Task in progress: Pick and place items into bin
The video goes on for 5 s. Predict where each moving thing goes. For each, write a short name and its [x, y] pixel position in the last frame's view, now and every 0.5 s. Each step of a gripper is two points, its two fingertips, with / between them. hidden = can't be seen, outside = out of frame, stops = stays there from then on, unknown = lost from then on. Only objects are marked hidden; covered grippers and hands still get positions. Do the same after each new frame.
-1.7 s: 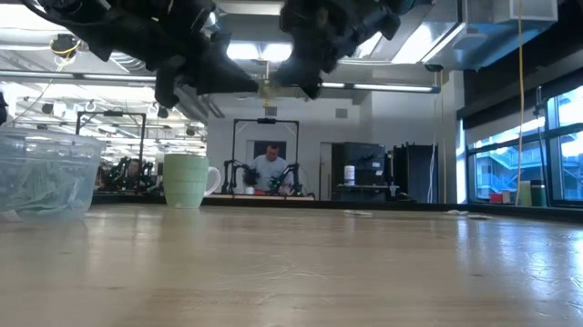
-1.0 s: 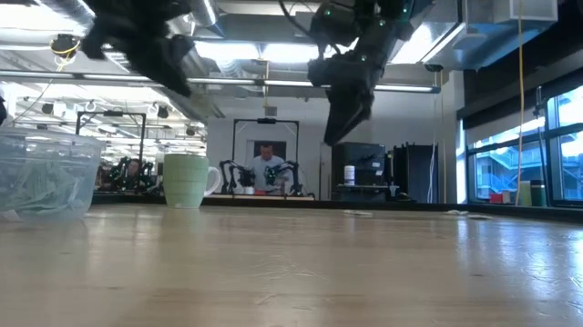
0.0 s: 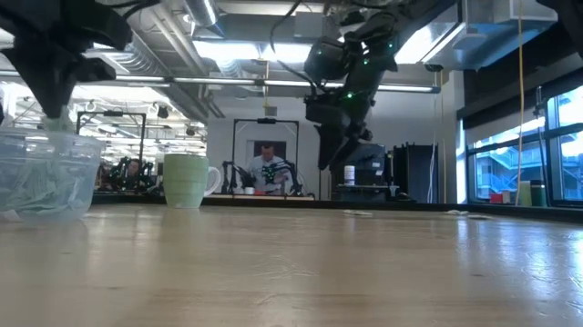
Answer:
pale green packet: [58, 131] [55, 160] [53, 178] stops
pale green packet: [358, 213] [358, 213] [358, 213] [358, 213] [359, 213] [359, 213] [344, 197] [328, 181] [310, 163] [279, 137] [256, 118]
robot's left gripper: [54, 116]/[54, 116] [76, 121]/[67, 119] [137, 57]/[131, 52] [144, 56]/[138, 51] [143, 56]/[138, 51] [142, 56]/[137, 52] [143, 56]/[137, 52] [162, 49]/[159, 45] [211, 92]/[206, 95] [244, 111]/[240, 114] [247, 110]/[243, 114]
robot's right gripper: [320, 167]/[331, 169] [329, 171]/[340, 169] [349, 178]/[361, 176] [366, 203]/[376, 199] [367, 206]/[376, 203] [362, 214]/[371, 212] [370, 223]/[373, 222] [375, 211]/[376, 211] [315, 157]/[315, 157] [286, 129]/[286, 129] [272, 119]/[272, 119]

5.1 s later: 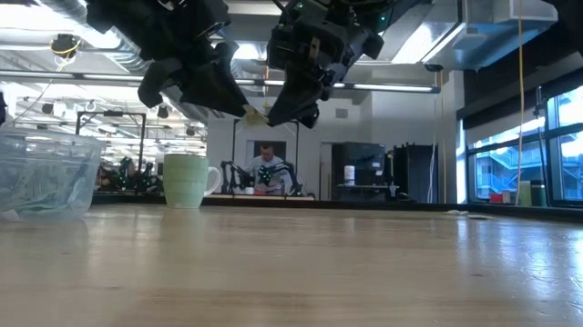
pale green packet: [254, 116] [241, 97] [242, 98] [247, 102] [249, 105] [237, 98] [163, 63] [107, 70] [63, 104] [43, 139] [38, 174]
robot's left gripper: [247, 110]/[243, 114] [241, 116]/[240, 117] [244, 113]/[241, 115] [245, 112]/[241, 115] [243, 113]/[243, 113] [241, 115]/[241, 115] [176, 91]/[176, 91] [71, 70]/[71, 70] [32, 104]/[32, 104] [23, 139]/[22, 139] [47, 134]/[41, 130]
robot's right gripper: [271, 118]/[271, 118] [262, 100]/[262, 101] [262, 105]/[262, 106] [267, 109]/[267, 110] [269, 111]/[269, 112] [275, 111]/[275, 121] [313, 143]/[316, 151] [308, 143]/[312, 151] [307, 143]/[311, 151] [307, 143]/[311, 150] [312, 140]/[316, 148]

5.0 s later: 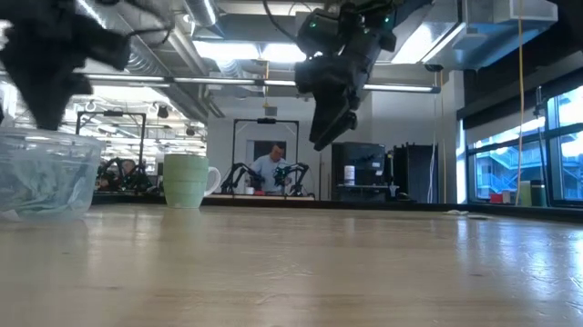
pale green packet: [479, 217] [479, 217] [479, 217] [479, 217] [480, 216] [480, 216] [480, 215] [479, 214] [462, 214] [418, 214] [409, 214]
robot's left gripper: [47, 134]/[41, 130] [175, 73]/[170, 68] [208, 72]/[201, 67] [210, 81]/[204, 77] [210, 81]/[204, 77] [210, 83]/[204, 79] [209, 84]/[203, 80] [203, 89]/[197, 85] stops
robot's right gripper: [312, 140]/[316, 148] [393, 134]/[403, 136] [451, 171]/[457, 169] [466, 213]/[476, 208] [479, 222]/[487, 219] [481, 223]/[484, 222] [479, 224]/[480, 224] [477, 225]/[477, 225] [459, 223]/[460, 223] [410, 221]/[411, 221] [408, 221]/[409, 221]

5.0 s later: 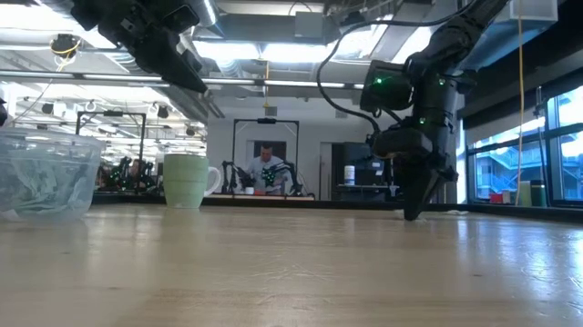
pale green packet: [409, 214] [383, 213] [350, 217] [346, 218] [344, 218] [339, 219] [337, 219] [343, 220] stops
robot's left gripper: [203, 89]/[197, 85] [242, 117]/[236, 118] [287, 171]/[281, 180] [290, 174]/[285, 183] [291, 172]/[286, 182] [294, 185]/[285, 197] [316, 196]/[307, 209] [317, 204]/[306, 217] [315, 213]/[304, 224] stops
robot's right gripper: [408, 221]/[409, 221] [388, 211]/[388, 211] [376, 234]/[375, 234] [364, 226]/[364, 226] [358, 225]/[358, 225] [350, 218]/[350, 218] [350, 218]/[350, 218] [350, 216]/[350, 216] [350, 216]/[350, 216] [344, 210]/[344, 210] [366, 234]/[366, 234]

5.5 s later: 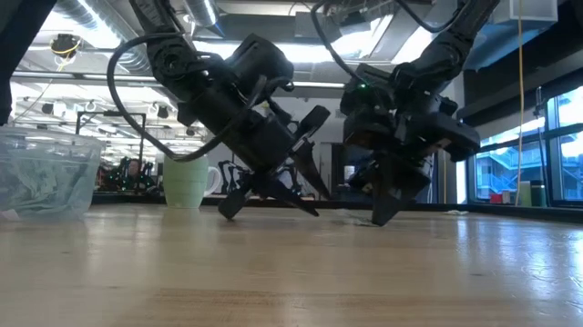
pale green packet: [360, 218] [362, 219] [363, 220] [362, 221] [357, 220] [352, 220] [317, 178] [238, 74] [149, 39] [77, 104] [56, 148]
robot's left gripper: [327, 202]/[316, 214] [344, 213]/[333, 225] [332, 218]/[320, 229] [339, 217]/[327, 229] [339, 220]/[334, 225] [337, 220]/[337, 220] [327, 183]/[327, 183] [239, 50]/[238, 50] [127, 25]/[127, 25] [57, 83]/[56, 83] [58, 121]/[56, 120]
robot's right gripper: [391, 239]/[391, 239] [391, 239]/[391, 239] [395, 239]/[395, 239] [394, 239]/[394, 239] [393, 239]/[393, 239] [386, 226]/[381, 228] [384, 150]/[376, 161] [383, 115]/[380, 125] [372, 125]/[375, 130] [364, 120]/[368, 125] [360, 116]/[364, 121]

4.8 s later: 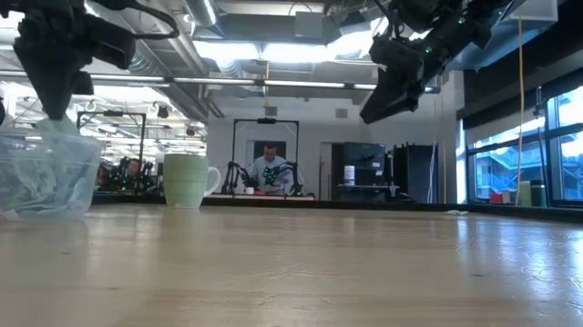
pale green packet: [60, 139] [51, 162] [47, 171] stops
pale green packet: [456, 213] [456, 213] [456, 213] [456, 213] [456, 212] [455, 211] [454, 211] [420, 177] [330, 69] [307, 34] [301, 18]
robot's left gripper: [53, 118]/[53, 118] [83, 110]/[79, 103] [187, 41]/[181, 34] [201, 22]/[195, 15] [208, 56]/[203, 50] [208, 55]/[203, 50] [208, 56]/[203, 50] [208, 56]/[203, 50] [215, 71]/[209, 64] [255, 74]/[248, 67] [284, 43]/[274, 35]
robot's right gripper: [360, 116]/[364, 122] [360, 116]/[364, 121] [382, 138]/[390, 142] [420, 169]/[427, 169] [436, 202]/[444, 201] [444, 219]/[451, 217] [447, 217]/[447, 217] [419, 188]/[419, 188] [326, 62]/[326, 62] outside outside

